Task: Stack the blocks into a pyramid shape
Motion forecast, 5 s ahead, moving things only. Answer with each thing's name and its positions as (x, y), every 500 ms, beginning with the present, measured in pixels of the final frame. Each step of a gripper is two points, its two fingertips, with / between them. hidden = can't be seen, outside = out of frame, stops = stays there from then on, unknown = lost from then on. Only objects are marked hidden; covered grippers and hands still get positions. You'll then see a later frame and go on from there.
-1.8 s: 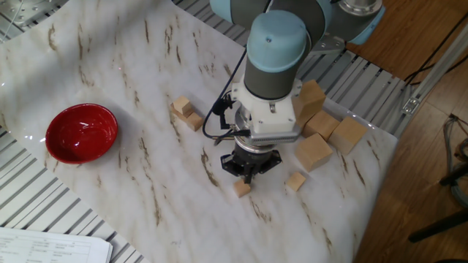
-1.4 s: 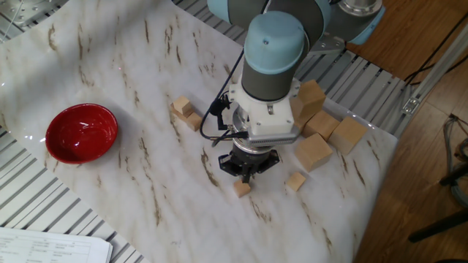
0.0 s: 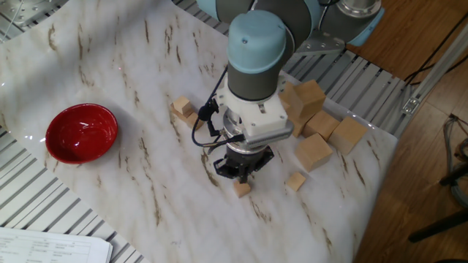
small wooden cube: (242, 188) (242, 188) (242, 188) (242, 188) (242, 188) (242, 188) (243, 187) (244, 186) (241, 183) (234, 179) (228, 175)
gripper: (263, 172)/(227, 183) (260, 170)/(224, 181) (260, 180)/(230, 187) (256, 183)/(230, 189) (257, 185)/(232, 191) (258, 183)/(234, 189) (256, 184)/(236, 189) (251, 185)/(240, 188) (241, 183)/(240, 183) (232, 180)/(232, 180) (227, 174)/(226, 174)

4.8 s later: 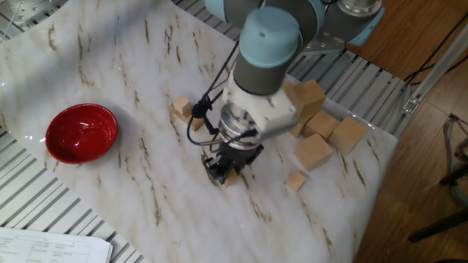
small wooden cube: (230, 178) (224, 165) (220, 156) (217, 152) (216, 152) (216, 155) (210, 150) (199, 134) (190, 114) (189, 108) (189, 108)
gripper: (229, 178)/(229, 178) (225, 170)/(225, 170) (219, 153)/(219, 154) (217, 151)/(217, 151) (216, 154)/(216, 154) (218, 157)/(218, 157) (210, 154)/(210, 154) (197, 133)/(197, 133) (189, 115)/(189, 115) (189, 109)/(189, 109) (189, 109)/(189, 109)

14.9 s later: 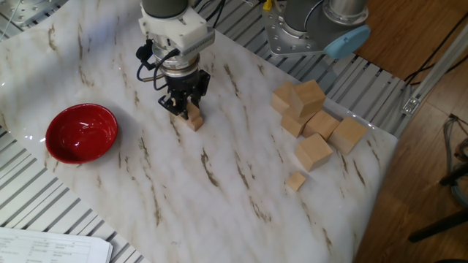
gripper: (192, 114)/(191, 115) (193, 113)/(191, 114) (193, 111)/(189, 114) (194, 110)/(188, 115) (196, 108)/(186, 116) (199, 106)/(186, 116) (200, 105)/(185, 117) (200, 103)/(183, 118) (203, 100)/(185, 116) (208, 100)/(188, 116) (215, 106)/(194, 121)

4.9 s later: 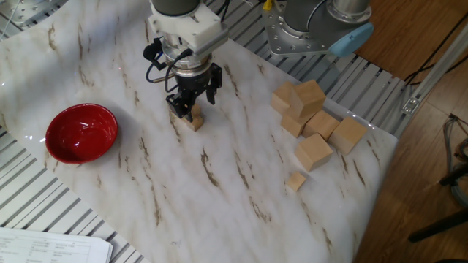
gripper: (212, 103)/(192, 119) (215, 109)/(195, 124) (214, 111)/(194, 125) (211, 111)/(194, 122) (209, 107)/(192, 119) (206, 101)/(189, 113) (201, 96)/(184, 109) (196, 92)/(179, 105) (193, 92)/(177, 104) (191, 93)/(177, 104) (190, 95)/(177, 104)

